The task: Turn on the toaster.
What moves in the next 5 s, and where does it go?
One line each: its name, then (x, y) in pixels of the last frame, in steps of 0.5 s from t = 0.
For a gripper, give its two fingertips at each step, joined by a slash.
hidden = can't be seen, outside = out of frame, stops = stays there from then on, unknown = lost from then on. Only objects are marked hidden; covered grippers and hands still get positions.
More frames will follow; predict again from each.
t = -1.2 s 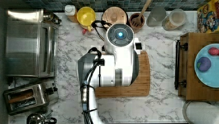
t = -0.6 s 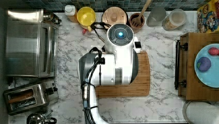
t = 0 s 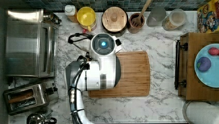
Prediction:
gripper: (100, 60)/(97, 60) (84, 77)/(81, 77) (76, 86)/(73, 87) (69, 88)/(66, 89) (57, 92)/(54, 93) (50, 96)/(47, 97) (48, 96)/(45, 97) (50, 93)/(47, 94) (52, 93)/(48, 94) (54, 90)/(51, 91) (55, 88)/(51, 88)

